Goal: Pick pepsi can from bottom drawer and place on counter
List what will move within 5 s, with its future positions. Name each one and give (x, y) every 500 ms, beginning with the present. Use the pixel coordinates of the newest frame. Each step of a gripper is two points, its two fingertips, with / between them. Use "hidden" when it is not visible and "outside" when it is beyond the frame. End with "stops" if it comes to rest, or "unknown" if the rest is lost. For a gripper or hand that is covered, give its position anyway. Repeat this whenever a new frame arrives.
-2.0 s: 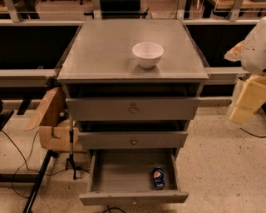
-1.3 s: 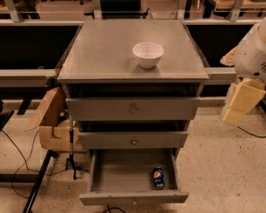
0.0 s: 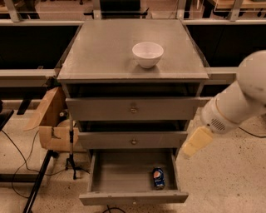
robot gripper with yellow fingers: (184, 156)/(204, 107) (166, 165)/(195, 127) (151, 166)/(189, 139) (143, 171)/(179, 147) (135, 175)/(169, 155) (129, 179)/(161, 162) (126, 180)/(160, 166) (126, 179)/(162, 168) (130, 180)/(165, 171) (133, 182)/(168, 173) (133, 183)/(168, 175)

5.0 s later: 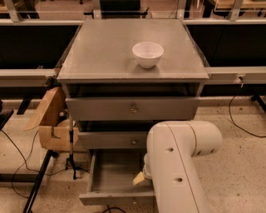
blue pepsi can: hidden hidden hidden (155, 179) (154, 179) (152, 179) (149, 179) (149, 175) (151, 171) (156, 165) (165, 155)
robot gripper with yellow fingers: (133, 183)/(168, 175) (136, 184)/(170, 176) (137, 183)/(170, 176) (137, 182)/(170, 176) (138, 182)/(166, 176) (141, 182)/(162, 177) (143, 183)/(157, 178) (142, 181)/(156, 175) (144, 178)/(158, 171) (150, 174)/(163, 165) (160, 166)/(171, 155)

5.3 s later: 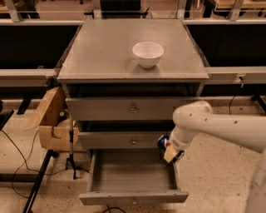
blue pepsi can: (171, 149) (176, 133) (180, 112) (185, 94) (191, 83) (194, 79) (190, 72) (182, 64) (178, 61) (181, 62) (191, 64)
robot gripper with yellow fingers: (167, 161)/(177, 149) (173, 145)/(182, 132) (176, 124)/(187, 111) (180, 107)/(192, 92) (185, 96)/(198, 81) (186, 92)/(201, 77) (181, 84)/(198, 69) (173, 75)/(189, 62) (169, 72)/(185, 59) (172, 73)/(188, 60) (181, 74)/(199, 62)

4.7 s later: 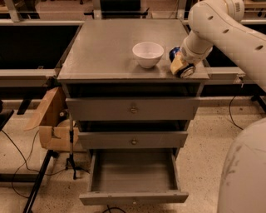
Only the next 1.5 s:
blue pepsi can: (182, 62) (193, 66) hidden hidden
robot gripper with yellow fingers: (173, 73)/(190, 60) (181, 74)/(203, 64) (176, 72)/(216, 62) (172, 70)/(224, 58)

